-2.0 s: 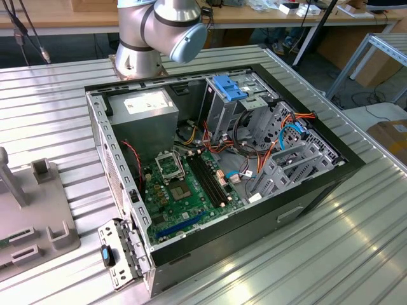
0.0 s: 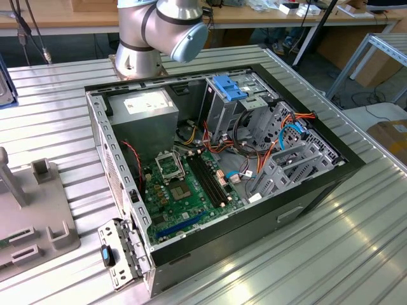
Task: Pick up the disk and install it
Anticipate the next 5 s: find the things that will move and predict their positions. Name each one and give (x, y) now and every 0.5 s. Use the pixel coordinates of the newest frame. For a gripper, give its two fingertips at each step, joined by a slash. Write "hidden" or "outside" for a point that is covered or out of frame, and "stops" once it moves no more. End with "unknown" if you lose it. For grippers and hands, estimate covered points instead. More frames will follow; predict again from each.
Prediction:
hard disk in blue caddy: (3, 79) (4, 75) (6, 72) (7, 68) (8, 63) (13, 56) (20, 53) (30, 51) (38, 49) (49, 48) (58, 48)
gripper: outside outside outside outside outside outside outside outside (3, 14)/(6, 26) (14, 14)/(18, 25) (28, 13)/(32, 24)

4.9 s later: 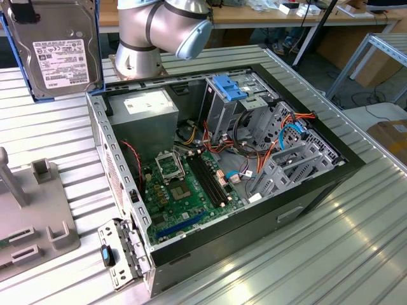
hard disk in blue caddy: (57, 48) (60, 47) (63, 47) (69, 47) (75, 47) (81, 46) (88, 45) (95, 45) (99, 45) (104, 44) (111, 43)
gripper: (24, 13)/(28, 24) (30, 13)/(34, 24) (34, 13)/(39, 24) (43, 13)/(47, 23) (49, 13)/(54, 23) (57, 12)/(61, 23) (63, 12)/(68, 22) (72, 12)/(77, 22) (77, 12)/(82, 22) (83, 12)/(88, 22) (88, 11)/(94, 21)

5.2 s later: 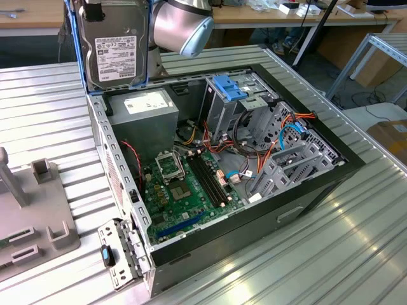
hard disk in blue caddy: (113, 43) (122, 42) (129, 41) (132, 43) (134, 46) (138, 53) (142, 60) (146, 67) (153, 77) (160, 86) (167, 96)
gripper: (90, 11)/(96, 21) (100, 11)/(106, 21) (108, 11)/(114, 20) (109, 11)/(116, 20) (111, 14)/(118, 23) (114, 18)/(121, 28) (119, 25)/(126, 36) (124, 33)/(132, 44) (131, 42)/(139, 54) (137, 52)/(146, 65) (145, 62)/(154, 76)

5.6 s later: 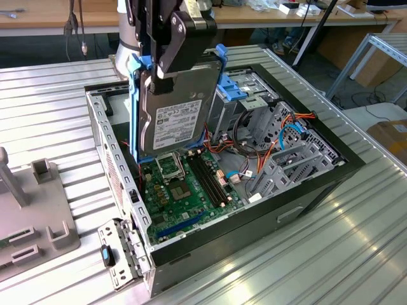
hard disk in blue caddy: (176, 108) (184, 121) (192, 133) (200, 146) (210, 155) (229, 155) (248, 154) (265, 149) (281, 142) (296, 136) (302, 133)
gripper: (154, 75)/(164, 90) (160, 83)/(171, 99) (167, 94)/(179, 111) (178, 109)/(190, 128) (191, 130)/(205, 150) (208, 147)/(223, 169) (239, 130)/(255, 150) (258, 121)/(273, 139) (276, 114)/(292, 131) (293, 109)/(309, 125) (300, 107)/(315, 122)

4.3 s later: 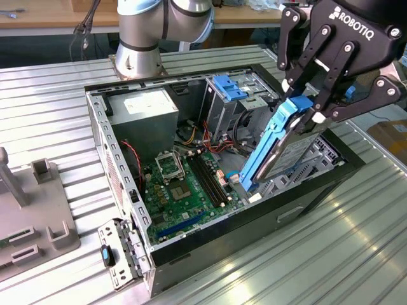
hard disk in blue caddy: (291, 138) (302, 133) (304, 133) (306, 132) (308, 131) (311, 130) (315, 129) (320, 127) (324, 126) (325, 125) (327, 124)
gripper: (286, 111)/(302, 127) (299, 107)/(315, 122) (300, 107)/(315, 122) (304, 106)/(319, 121) (307, 105)/(323, 120) (308, 105)/(323, 120) (313, 103)/(328, 118) (321, 101)/(336, 115) (323, 100)/(339, 114) (327, 99)/(342, 113) (330, 98)/(345, 111)

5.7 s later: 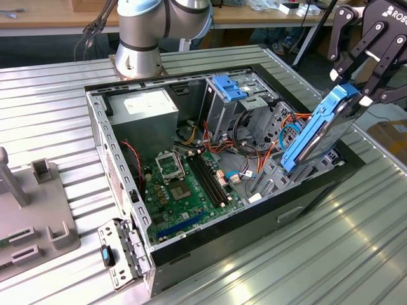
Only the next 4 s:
hard disk in blue caddy: (330, 123) (333, 121) (334, 120) (335, 120) (332, 117) stops
gripper: (332, 97)/(347, 111) (336, 96)/(351, 109) (337, 95)/(352, 109) (337, 94)/(352, 107) (334, 92)/(349, 105) (330, 90)/(345, 102) stops

